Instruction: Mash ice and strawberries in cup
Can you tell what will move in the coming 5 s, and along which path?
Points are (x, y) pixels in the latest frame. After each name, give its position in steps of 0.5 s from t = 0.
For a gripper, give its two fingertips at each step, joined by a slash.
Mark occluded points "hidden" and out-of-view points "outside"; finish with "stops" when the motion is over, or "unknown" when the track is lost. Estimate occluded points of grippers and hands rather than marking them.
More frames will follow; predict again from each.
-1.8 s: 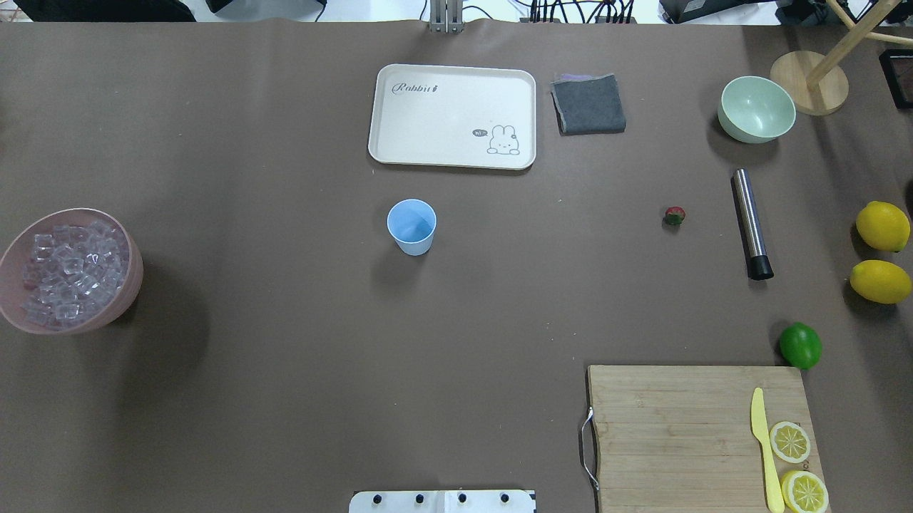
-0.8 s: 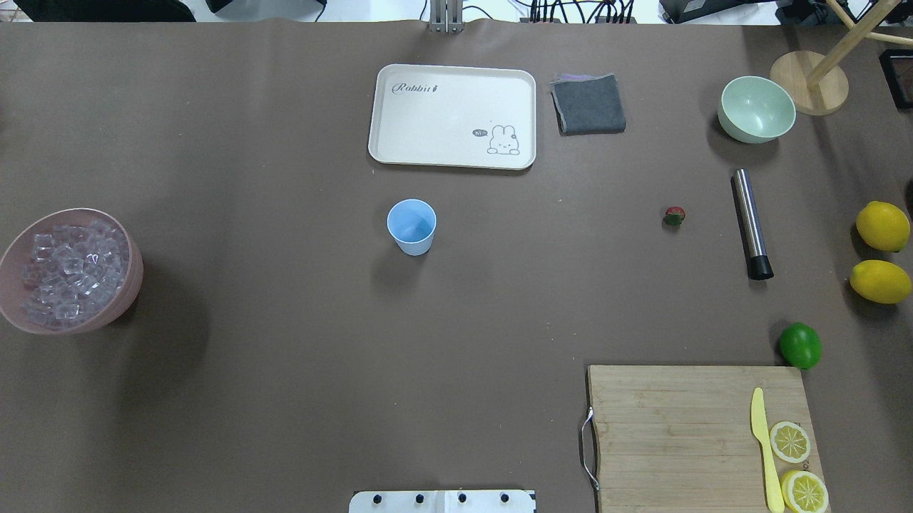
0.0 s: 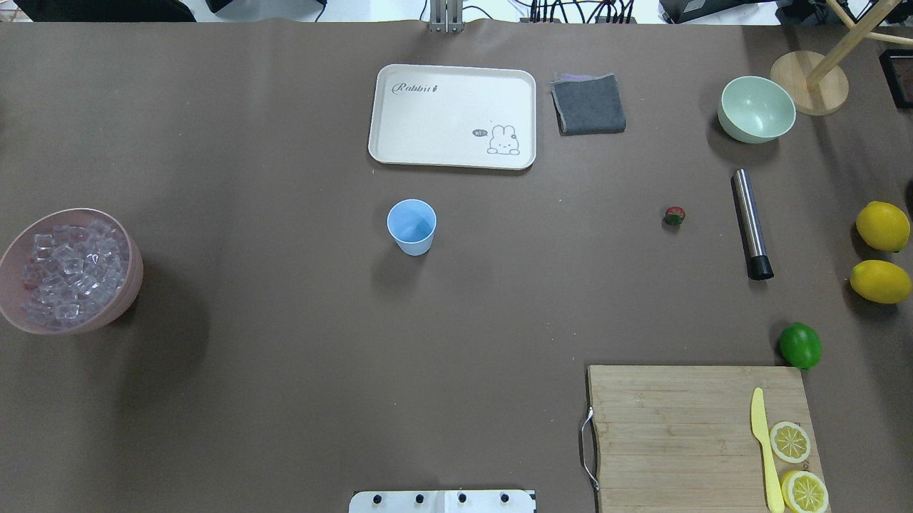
robot's left gripper: outside outside outside outside outside outside outside outside outside outside/(46, 210) (24, 240)/(77, 227)

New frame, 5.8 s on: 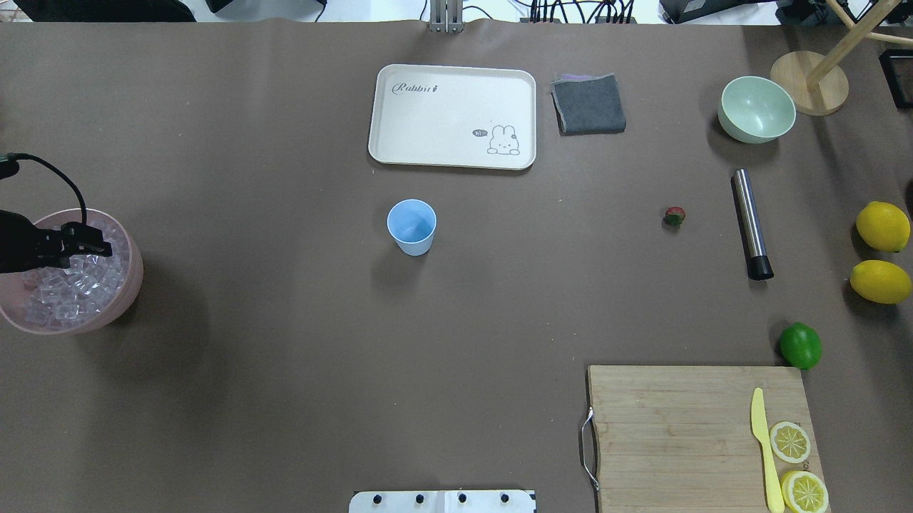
clear ice cube: (111, 284) (111, 284) (111, 284) (111, 284) (111, 284) (111, 284) (111, 284) (115, 286) (104, 277) (106, 256) (189, 213)
robot's left gripper: (71, 260)/(108, 251) (82, 273)/(123, 262) (89, 281)/(128, 271) (81, 286)/(120, 276) (84, 285)/(122, 275) (85, 285)/(123, 276) (91, 288)/(125, 280) (104, 287)/(117, 284) (95, 276)/(108, 273) (57, 257)/(70, 254) (104, 203)/(115, 198)

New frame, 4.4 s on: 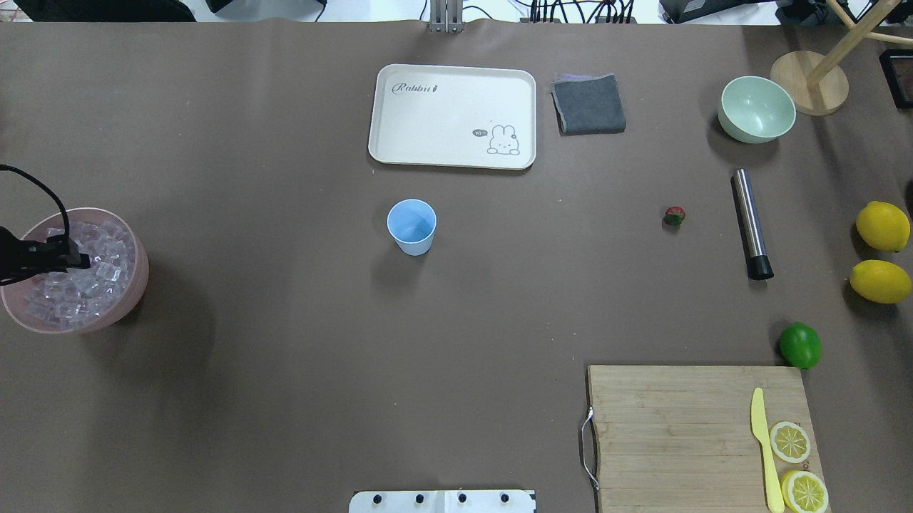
clear ice cube: (87, 265) (170, 223) (253, 181) (351, 188) (401, 201) (411, 217) (411, 232) stops
robot's left gripper: (70, 263)/(83, 260) (75, 218)/(88, 214) (229, 169)/(241, 163) (344, 183)/(356, 177) (388, 204)/(400, 199) (400, 210)/(413, 205) (382, 215)/(425, 198) (280, 195)/(337, 184) (123, 200)/(185, 197) (55, 233)/(110, 231) (59, 239)/(110, 237)

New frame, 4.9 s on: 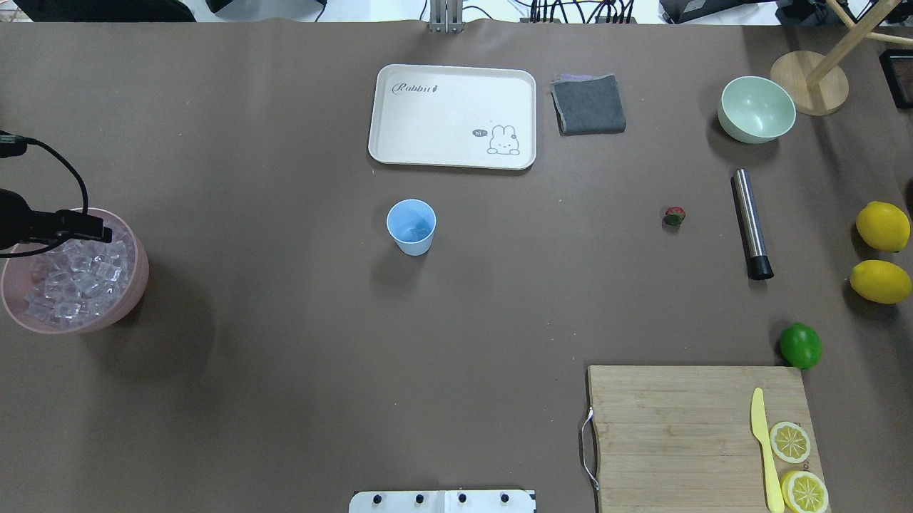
clear ice cube: (117, 274) (117, 274) (117, 274) (117, 274) (117, 274) (117, 274) (117, 274) (113, 271) (85, 255) (122, 209) (246, 177)
robot's left gripper: (58, 238)/(109, 236) (71, 246)/(118, 244) (79, 252)/(122, 252) (83, 258)/(125, 258) (88, 264)/(128, 264) (93, 268)/(127, 268) (102, 273)/(123, 273) (106, 273)/(118, 273) (81, 261)/(93, 261) (93, 205)/(105, 203) (254, 167)/(265, 162)

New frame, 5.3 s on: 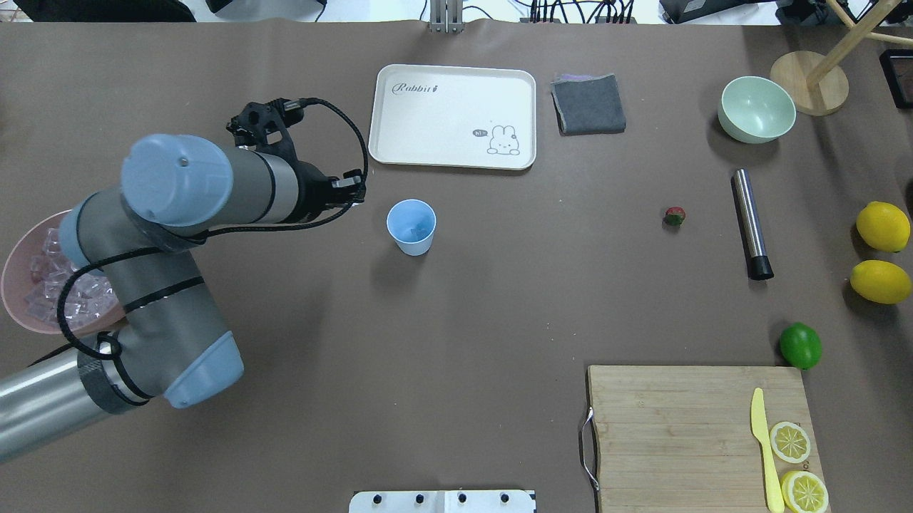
clear ice cube: (355, 200) (406, 208) (411, 224) (406, 234) stops
robot's left gripper: (349, 199)/(361, 195) (395, 206)/(407, 202) (400, 213)/(415, 208) (357, 211)/(407, 200) (176, 198)/(237, 199) (31, 244)/(88, 250) (12, 258)/(67, 264) (27, 260)/(81, 267) (42, 269)/(93, 276) (59, 272)/(100, 278) (64, 273)/(102, 279)

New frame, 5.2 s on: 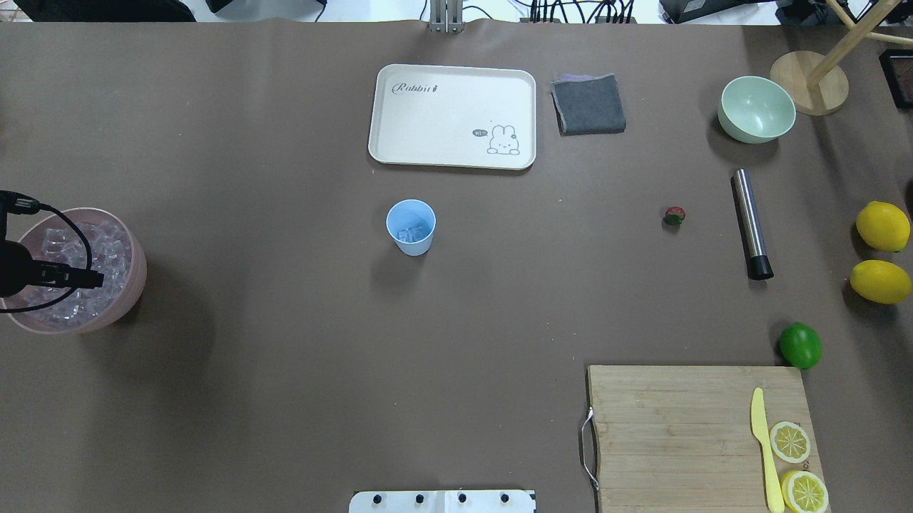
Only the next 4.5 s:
clear ice cube: (90, 285) (90, 286) (91, 287) (91, 288) (69, 280) (90, 230) (192, 160) (336, 197) (419, 207) (416, 224)
robot's left gripper: (62, 274)/(100, 280) (64, 275)/(101, 281) (71, 279)/(102, 284) (77, 283)/(96, 286) (60, 284)/(74, 286) (54, 232)/(68, 233) (190, 157)/(204, 154) (334, 198)/(348, 196) (394, 207)/(409, 205) (402, 214)/(416, 212)

